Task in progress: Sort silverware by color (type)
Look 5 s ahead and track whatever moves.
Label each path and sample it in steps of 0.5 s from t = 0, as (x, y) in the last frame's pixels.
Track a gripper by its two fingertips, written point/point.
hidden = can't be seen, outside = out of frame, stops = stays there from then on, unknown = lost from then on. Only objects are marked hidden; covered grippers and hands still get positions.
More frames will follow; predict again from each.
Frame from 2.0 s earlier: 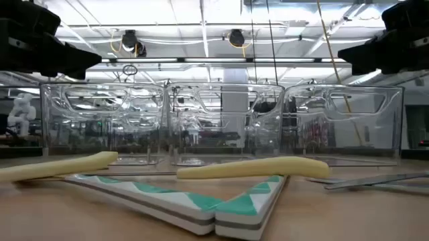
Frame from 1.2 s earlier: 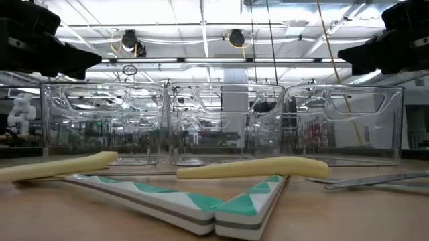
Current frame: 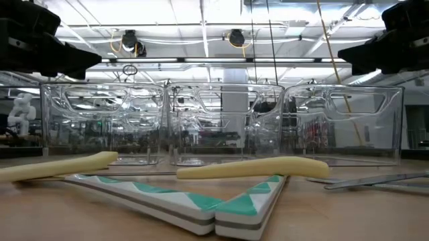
robot's left gripper: (101, 62)/(98, 61) (101, 62)/(98, 61) (101, 62)/(98, 61) (101, 62)/(98, 61) (101, 62)/(98, 61) (102, 60)/(99, 59) (102, 60)/(99, 58) (101, 61)/(98, 59) (101, 63)/(98, 60) (101, 65)/(98, 62) (102, 37)/(99, 35)
robot's right gripper: (340, 61)/(340, 61) (340, 61)/(340, 61) (340, 61)/(340, 61) (340, 61)/(340, 61) (340, 60)/(340, 60) (340, 26)/(340, 26) outside outside outside outside outside

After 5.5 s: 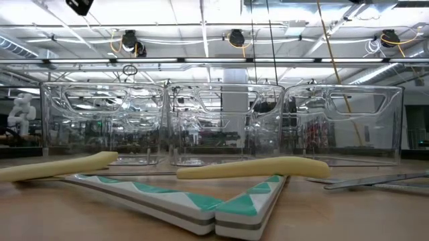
knife with teal and white handle: (392, 178) (392, 178) (392, 178) (392, 178) (392, 178) (388, 178) (394, 138) (403, 88) (411, 39) hidden hidden
robot's right gripper: outside (395, 40)/(395, 41) outside outside/(428, 153) outside/(417, 171) outside outside (411, 134)/(406, 133) (382, 57)/(379, 58) outside outside

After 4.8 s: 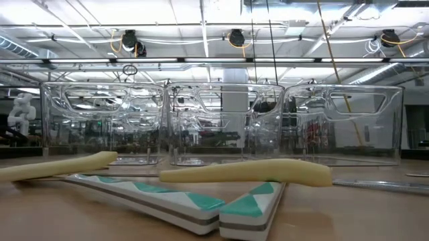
knife with teal and white handle: hidden hidden hidden (218, 10) (197, 4) (173, 3) hidden hidden hidden hidden hidden

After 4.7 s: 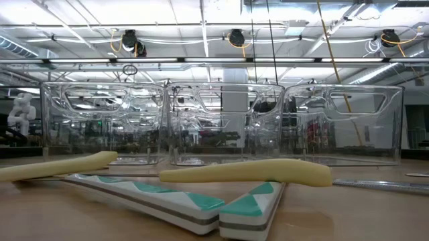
knife with teal and white handle: hidden hidden (167, 16) (180, 34) (184, 54) (190, 113) (218, 150) (225, 157) stops
robot's left gripper: outside outside (172, 18)/(172, 13) (181, 62)/(182, 58) (182, 68)/(185, 64) (180, 72)/(182, 69) (180, 72)/(182, 70) (176, 74)/(177, 73) (171, 69)/(172, 67) (175, 59)/(175, 58) (199, 34)/(201, 32)

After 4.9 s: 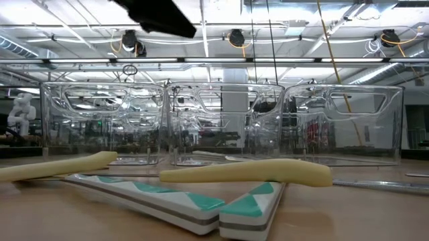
knife with teal and white handle: (137, 197) (137, 197) (137, 197) (137, 197) (137, 197) (137, 197) (137, 197) (146, 198) (140, 134) (133, 70) (127, 5)
utensil with teal and white handle: (255, 206) (255, 206) (255, 206) (255, 206) (255, 206) (255, 206) (255, 206) (255, 206) (273, 207) (291, 208) (309, 210)
utensil with yellow handle: (54, 168) (54, 168) (54, 168) (54, 168) (54, 168) (54, 168) (54, 168) (54, 168) (49, 169) (45, 171) (40, 172)
robot's left gripper: (197, 37)/(198, 34) (201, 47)/(200, 47) (211, 75)/(207, 78) (204, 74)/(197, 71) (178, 26)/(160, 14) (151, 53)/(110, 38) (141, 159)/(91, 165) (147, 206)/(102, 227) (149, 222)/(137, 228) (238, 57)/(232, 55) outside
robot's right gripper: outside (303, 3)/(303, 3) (300, 10)/(300, 10) (295, 15)/(294, 15) (303, 19)/(303, 19) (314, 10)/(313, 12) (310, 12)/(309, 13) (312, 10)/(310, 11) (313, 12)/(311, 13) (313, 13)/(312, 14) (324, 41)/(323, 41)

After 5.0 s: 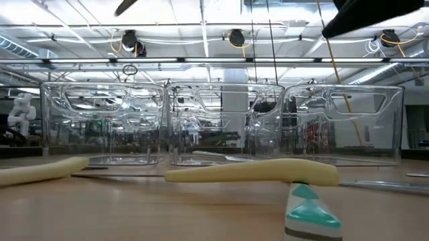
knife with teal and white handle: (127, 5) hidden hidden (197, 9) (219, 22) (241, 44) (240, 68) (241, 84) (239, 85) (235, 87) (234, 93)
robot's left gripper: outside outside outside outside outside (237, 20)/(241, 18) (237, 41)/(241, 40) (241, 61)/(246, 60) (239, 68)/(245, 66) (234, 70)/(240, 69) (235, 73)/(241, 72)
robot's right gripper: (324, 41)/(323, 41) (334, 36)/(333, 36) (344, 30)/(343, 30) outside outside outside outside outside stops

